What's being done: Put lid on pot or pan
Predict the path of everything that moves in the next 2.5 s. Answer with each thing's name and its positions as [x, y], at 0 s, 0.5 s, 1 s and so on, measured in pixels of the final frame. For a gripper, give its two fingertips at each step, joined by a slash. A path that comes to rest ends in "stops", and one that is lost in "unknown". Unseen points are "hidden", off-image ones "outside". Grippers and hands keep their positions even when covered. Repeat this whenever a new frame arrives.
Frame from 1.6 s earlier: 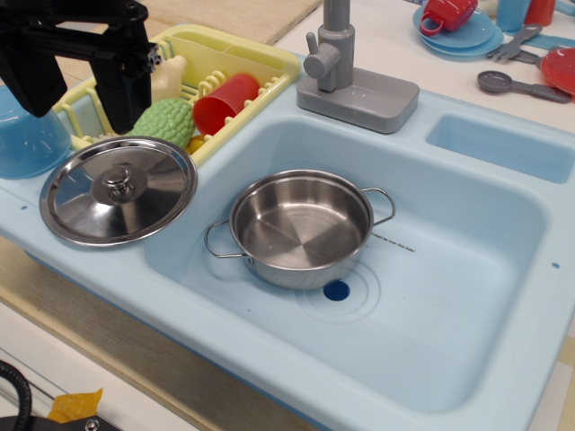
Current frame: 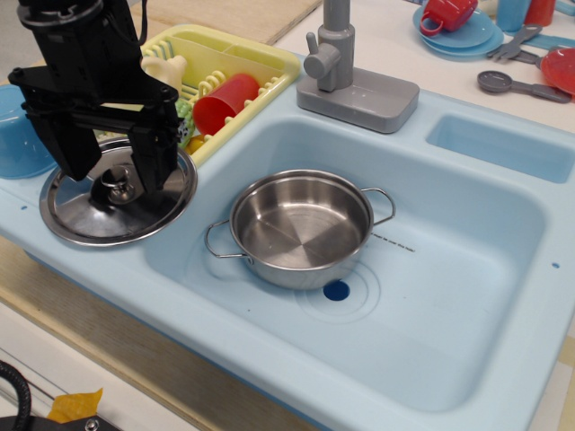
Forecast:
steel pot lid: [119, 191] [120, 193] [121, 195] [162, 193] [231, 189] [270, 198]
black robot gripper: [79, 178]/[153, 190] [90, 186]/[143, 194] [100, 193]/[132, 197] [145, 194]/[170, 196] [214, 189]/[238, 191] [254, 199]/[278, 200]

